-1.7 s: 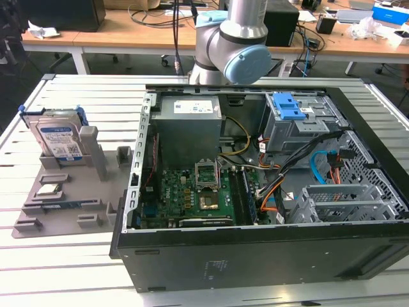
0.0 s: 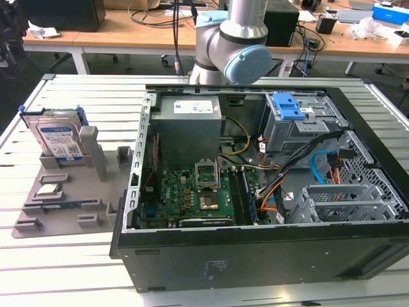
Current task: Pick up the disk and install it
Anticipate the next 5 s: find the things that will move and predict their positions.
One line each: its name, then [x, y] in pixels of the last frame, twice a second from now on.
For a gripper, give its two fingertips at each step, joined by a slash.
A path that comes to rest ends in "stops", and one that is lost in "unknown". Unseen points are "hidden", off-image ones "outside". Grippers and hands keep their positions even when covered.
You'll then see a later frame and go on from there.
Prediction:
gripper: [13, 65]/[3, 78] [12, 68]/[0, 81] [7, 73]/outside outside outside outside outside outside outside [11, 94]/outside [27, 98]/[17, 113]

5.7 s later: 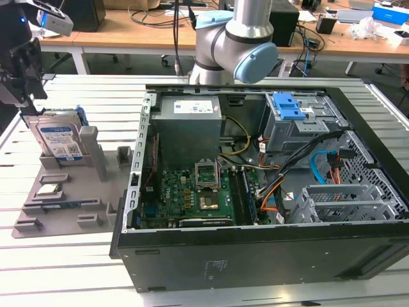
gripper: [33, 101]/[23, 116] [35, 106]/[27, 121] [39, 108]/[32, 123] [41, 112]/[34, 127] [43, 115]/[36, 130] [45, 115]/[38, 130] [47, 116]/[40, 130] [47, 116]/[41, 130] [47, 117]/[41, 132] [48, 119]/[42, 133] [49, 120]/[42, 135]

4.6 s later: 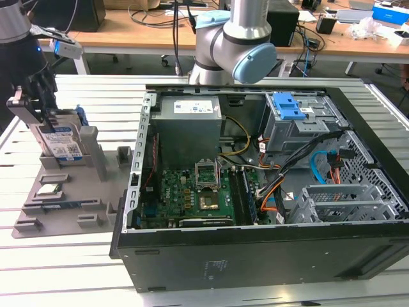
gripper: [48, 119]/[42, 134] [49, 121]/[43, 135] [50, 122]/[43, 137] [50, 124]/[44, 139] [51, 126]/[45, 141] stops

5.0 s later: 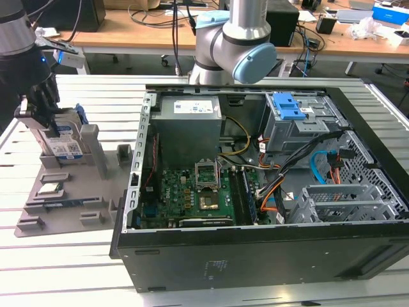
hard disk in blue caddy: [59, 135] [58, 130] [56, 126] [54, 122] [53, 117] [51, 113] [49, 107] [48, 103] [46, 99] [44, 93] [42, 88]
gripper: [50, 129]/[47, 137] [48, 124]/[44, 132] [46, 120]/[42, 128] [44, 115]/[40, 124] [41, 110]/[37, 119] [39, 105]/[34, 113] [36, 99]/[31, 108] [33, 94]/[29, 103] [31, 89]/[26, 98] [29, 85]/[24, 93] [26, 79]/[21, 87]

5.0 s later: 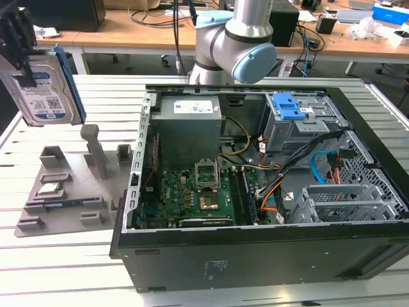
hard disk in blue caddy: [42, 88] [40, 84] [38, 80] [36, 75] [34, 69] [32, 64] [30, 58] [27, 51] [24, 43] [20, 35] [18, 28]
gripper: [26, 79]/[21, 87] [24, 74]/[18, 83] [22, 70]/[16, 78] [19, 65]/[13, 73] [17, 60]/[11, 69] [14, 55]/[8, 63] [11, 48]/[5, 56] [7, 40]/[0, 47] [3, 30]/outside outside outside

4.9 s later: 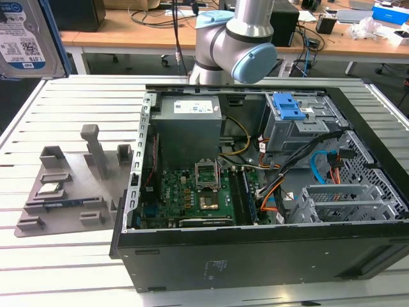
hard disk in blue caddy: [18, 29] [16, 24] [15, 20] [13, 15] [12, 12] [11, 9] [10, 6] [12, 6] [22, 6] [37, 6] [50, 6]

